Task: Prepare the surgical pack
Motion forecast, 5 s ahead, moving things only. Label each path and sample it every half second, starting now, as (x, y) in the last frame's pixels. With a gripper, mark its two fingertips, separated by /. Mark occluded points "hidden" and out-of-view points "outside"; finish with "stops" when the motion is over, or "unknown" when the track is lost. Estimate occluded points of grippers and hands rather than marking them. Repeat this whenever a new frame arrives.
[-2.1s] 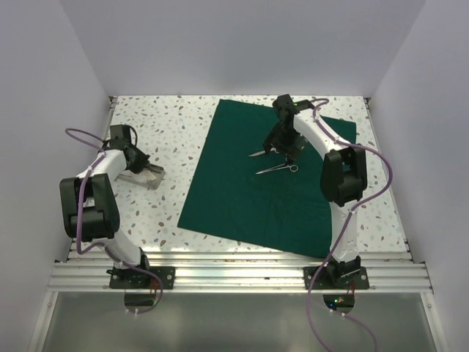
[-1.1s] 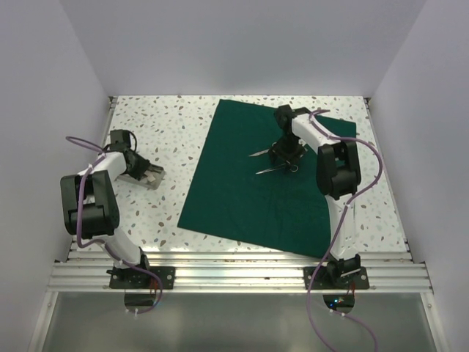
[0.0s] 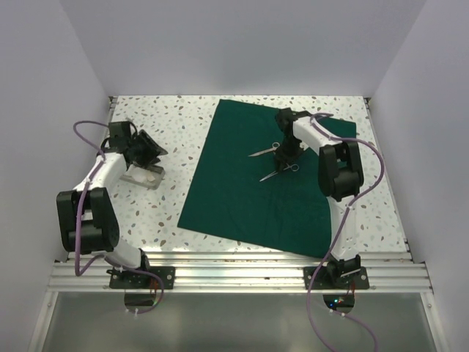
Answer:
long steel forceps: (281, 171) (284, 175) (284, 175) (284, 175) (283, 174) (281, 169) (252, 165) (231, 162) (208, 159) (168, 157) (139, 164)
robot's left gripper: (160, 159)/(167, 152) (185, 150)/(191, 145) (190, 152)/(197, 147) (192, 152)/(198, 148) (193, 152)/(199, 147) (194, 152)/(201, 147) (212, 157)/(218, 151) (223, 158)/(228, 153) (227, 156)/(227, 156) (162, 150)/(162, 150) (138, 158)/(138, 158)
robot's right gripper: (279, 170)/(281, 171) (282, 172)/(282, 172) (273, 171)/(279, 176) (270, 180)/(275, 184) (272, 181)/(273, 182) (274, 176)/(275, 177) (252, 177)/(253, 177) (230, 172)/(231, 172) (222, 173)/(235, 171) (239, 149)/(262, 152) (236, 153)/(258, 157)

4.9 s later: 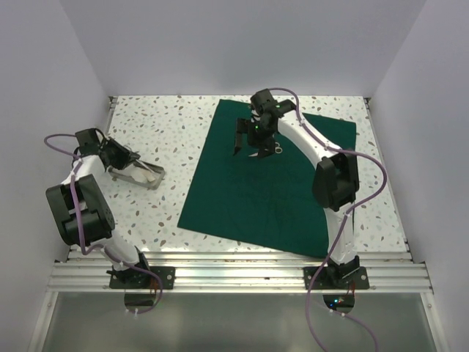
robot's left gripper: (139, 156)/(139, 156) (138, 162)/(138, 162) (136, 166)/(138, 163) (133, 167)/(136, 161) (137, 164)/(140, 158) (157, 161)/(161, 156) (159, 159)/(163, 154) (160, 157)/(164, 152) (163, 154)/(168, 147) (176, 153)/(181, 147) (178, 153)/(183, 148)
robot's right gripper: (235, 154)/(257, 157) (237, 152)/(259, 156) (236, 153)/(258, 158) (246, 148)/(265, 159) (256, 144)/(270, 153) (261, 147)/(270, 155) (261, 150)/(267, 156) (263, 153)/(266, 155) (264, 156)/(264, 156) (260, 151)/(270, 155) (253, 151)/(264, 155)

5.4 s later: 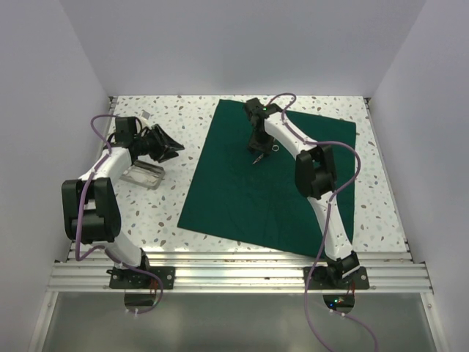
steel scissors: (265, 152) (264, 151) (261, 150) (253, 156) (234, 159) (229, 161) (196, 165) (159, 169) (139, 173) stops
robot's left gripper: (178, 153)/(183, 148) (179, 154)/(184, 148) (180, 154)/(185, 148) (188, 155)/(194, 148) (214, 160)/(220, 152) (226, 162)/(230, 156) (221, 157)/(221, 157) (146, 160)/(146, 160) (138, 167)/(138, 166) (136, 171)/(139, 166) (130, 180)/(134, 174)
robot's right gripper: (256, 154)/(264, 157) (258, 157)/(262, 159) (261, 158)/(261, 158) (255, 163)/(255, 163) (232, 165)/(232, 165) (229, 168)/(230, 168) (228, 167)/(234, 166) (233, 167)/(244, 167) (234, 172)/(245, 171) stops

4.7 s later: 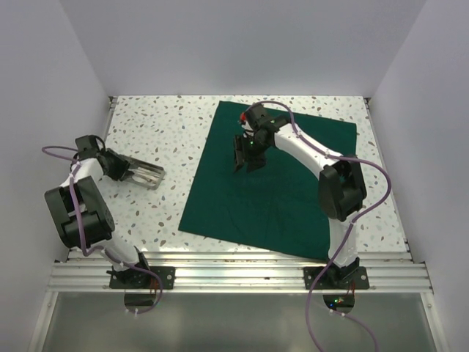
long steel forceps: (139, 169) (139, 169) (140, 169) (181, 165) (223, 162) (255, 166) (266, 170) (269, 172) (266, 173) (264, 173) (238, 171)
steel scissors: (141, 175) (141, 175) (139, 175) (177, 169) (217, 164) (250, 168) (262, 173) (263, 174) (261, 175) (258, 175) (234, 174)
metal instrument tray: (139, 172) (139, 172) (139, 171) (179, 166) (221, 162) (255, 166) (266, 170) (269, 172) (267, 172) (264, 172) (238, 170)
green surgical drape: (273, 180) (273, 180) (273, 180) (273, 180) (273, 180) (273, 180) (273, 180) (273, 180) (273, 181) (271, 181) (249, 177)
robot's left gripper: (133, 172)/(136, 167) (131, 183)/(135, 178) (133, 181)/(133, 181) (161, 161)/(161, 161) (216, 170)/(216, 170) (250, 174)/(250, 174) (257, 179)/(257, 178) (256, 176)/(264, 172) (224, 134)/(243, 132) (222, 151)/(224, 151) (194, 177)/(197, 177)
robot's right gripper: (235, 171)/(247, 171) (236, 171)/(248, 171) (241, 170)/(254, 171) (262, 160)/(274, 164) (275, 167)/(299, 173) (279, 172)/(303, 176) (281, 177)/(304, 182) (282, 175)/(305, 182) (291, 173)/(306, 179) (293, 177)/(294, 178) (257, 162)/(259, 162)

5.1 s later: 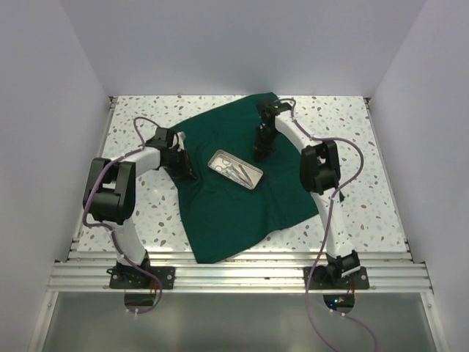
long steel forceps: (235, 170) (244, 170) (251, 170) stops
steel scissors: (232, 174) (240, 173) (248, 173) stops
metal instrument tray: (235, 169) (244, 169) (251, 169) (251, 169) (251, 169) (251, 169) (251, 169) (252, 168) stops
robot's left gripper: (194, 178)/(197, 178) (194, 186)/(196, 185) (188, 179)/(194, 177) (190, 160)/(202, 155) (192, 163)/(204, 158) (192, 164)/(204, 160) (192, 165)/(204, 160) (192, 160)/(204, 156) stops
robot's right gripper: (256, 161)/(258, 161) (272, 154)/(276, 156) (278, 155)/(290, 159) (279, 163)/(295, 170) (272, 175)/(284, 179) (274, 173)/(280, 174) (278, 170)/(280, 170) (279, 167)/(279, 167) stops

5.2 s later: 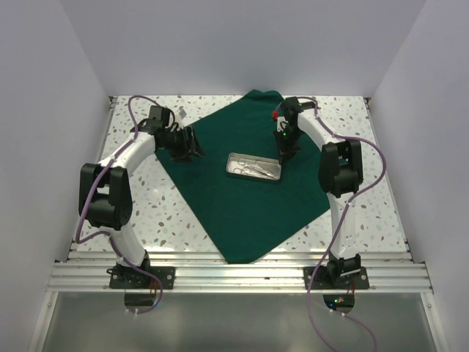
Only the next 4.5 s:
green surgical drape: (255, 174) (255, 174) (255, 174) (255, 174) (255, 174) (255, 174) (255, 171) (256, 168) (257, 157) (258, 150)
robot's left gripper: (192, 160)/(204, 156) (192, 160)/(204, 156) (191, 161)/(205, 156) (181, 153)/(199, 148) (162, 156)/(181, 148) (158, 157)/(178, 150) (159, 159)/(178, 152) (161, 159)/(180, 151) (164, 161)/(184, 153) (170, 160)/(188, 152)
robot's right gripper: (281, 164)/(281, 164) (281, 164)/(281, 164) (276, 163)/(290, 161) (251, 207)/(265, 196) (244, 258)/(254, 241) (243, 260)/(249, 246) (247, 251)/(248, 250) (251, 211)/(251, 211) (256, 153)/(256, 153) (261, 136)/(261, 136)

